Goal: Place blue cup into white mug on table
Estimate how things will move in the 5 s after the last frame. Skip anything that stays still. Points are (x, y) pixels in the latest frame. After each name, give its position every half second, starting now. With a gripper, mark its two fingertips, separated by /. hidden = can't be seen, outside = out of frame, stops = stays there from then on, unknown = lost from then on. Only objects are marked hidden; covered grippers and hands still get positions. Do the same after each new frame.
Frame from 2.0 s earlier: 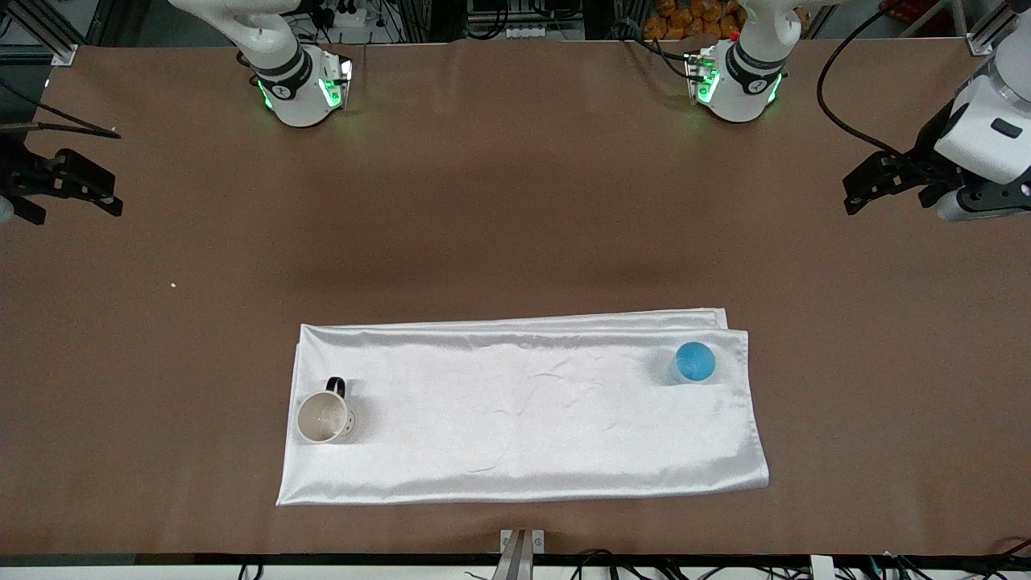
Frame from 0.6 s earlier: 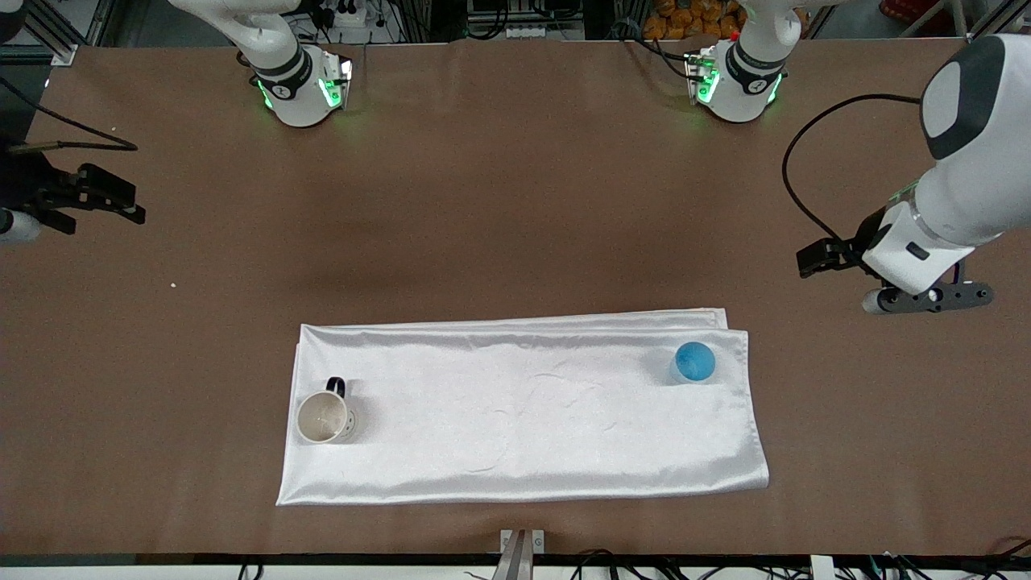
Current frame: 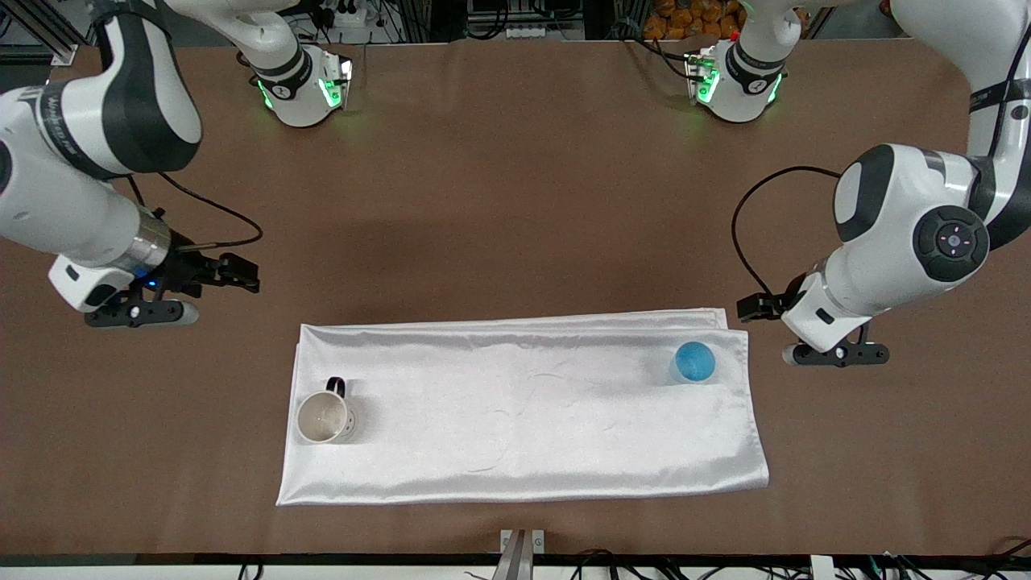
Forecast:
white mug with black handle: (325, 416) (325, 416) (325, 416) (325, 416) (325, 416) (328, 416) (329, 419) (328, 425) (338, 420) (363, 375) (413, 316)
blue cup: (694, 362) (694, 362) (694, 362) (694, 362) (694, 362) (694, 362) (692, 359) (693, 361) (698, 362) (708, 347) (704, 323)
robot's left gripper: (745, 318)/(797, 317) (720, 334)/(769, 334) (707, 342)/(753, 342) (697, 354)/(741, 353) (691, 358)/(733, 358) (698, 360)/(721, 360) (704, 361)/(706, 361) (706, 363)/(707, 363) (713, 369)/(714, 369) (730, 358)/(732, 358) (719, 325)/(721, 326)
robot's right gripper: (202, 291)/(255, 287) (253, 311)/(301, 315) (295, 341)/(342, 340) (298, 370)/(343, 369) (302, 386)/(348, 384) (306, 396)/(351, 395) (310, 400)/(353, 399) (329, 403)/(339, 403) (348, 401)/(352, 401) (368, 363)/(372, 362) (417, 284)/(421, 284)

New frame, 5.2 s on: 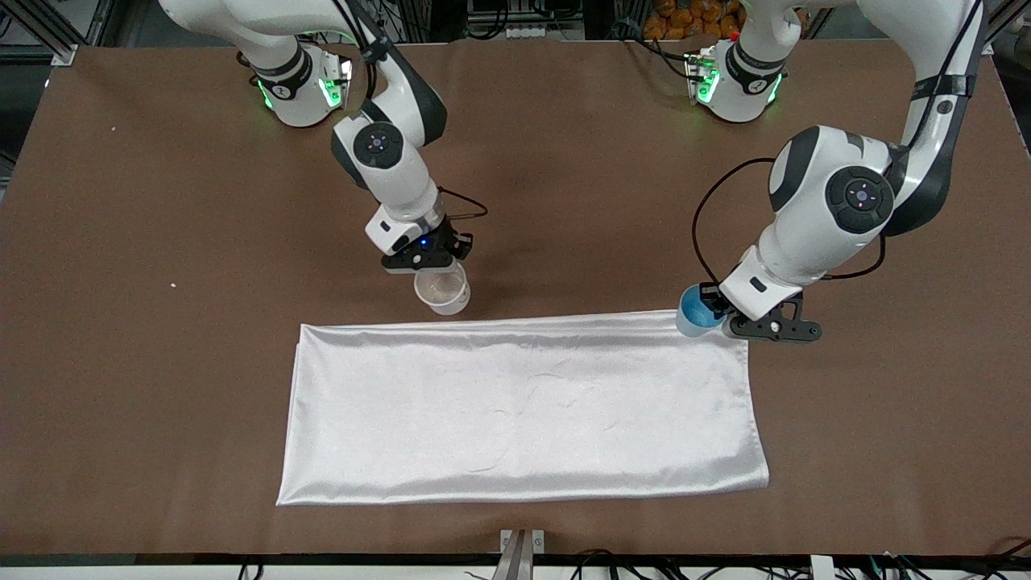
white mug with black handle: (441, 287) (478, 253) (486, 246) stops
blue cup: (698, 309) (675, 296) (641, 295) (610, 293) (591, 292) (572, 284) (535, 264) (501, 250) (490, 245) stops
robot's left gripper: (717, 315)/(719, 315) (693, 301)/(695, 301) (655, 294)/(657, 294) (629, 296)/(631, 296) (610, 293)/(612, 293) (591, 282)/(592, 282) (555, 260)/(557, 260) (521, 246)/(523, 246) (505, 235)/(507, 234) (501, 229)/(503, 229) (488, 235)/(515, 231)
robot's right gripper: (449, 263)/(453, 263) (485, 232)/(488, 232) (495, 216)/(498, 215) (498, 222)/(502, 222) (488, 220)/(518, 221) (459, 211)/(503, 216) (356, 289)/(403, 288) (245, 334)/(293, 329) (242, 323)/(290, 317) (232, 279)/(279, 275) (201, 257)/(254, 252)

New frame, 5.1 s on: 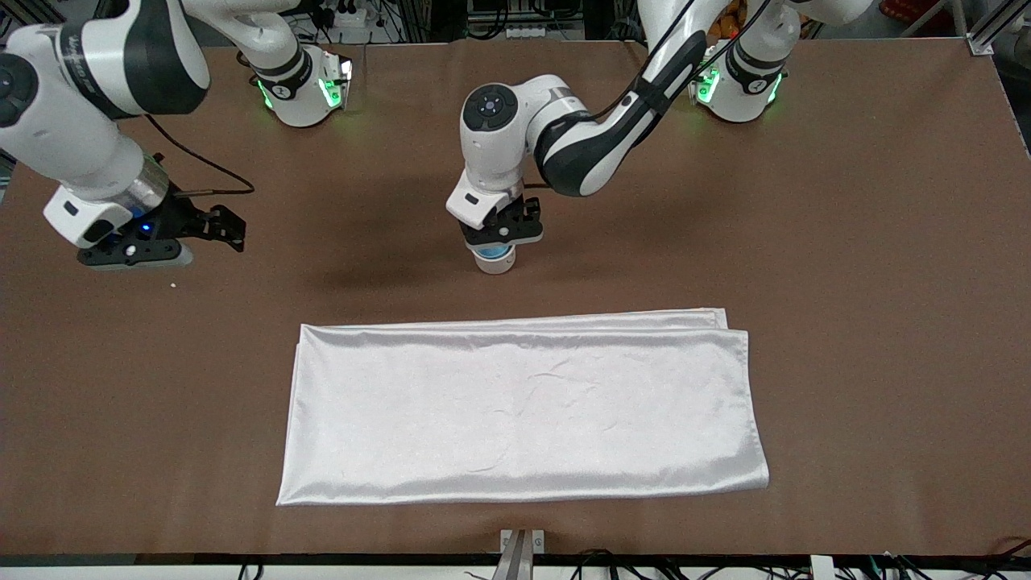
robot's left gripper: (482, 238)/(517, 233) (544, 270)/(598, 263) (651, 275)/(713, 270) (757, 289)/(820, 280) (828, 278)/(896, 270) (869, 261)/(936, 256) (860, 249)/(928, 244) (866, 230)/(935, 226) (870, 224)/(941, 221) (859, 218)/(927, 217) (859, 211)/(927, 210)
robot's right gripper: (184, 252)/(240, 247) (151, 239)/(212, 234) (130, 236)/(194, 231) (119, 231)/(186, 226) (112, 227)/(180, 222) (104, 217)/(170, 212) (99, 214)/(166, 210) stops

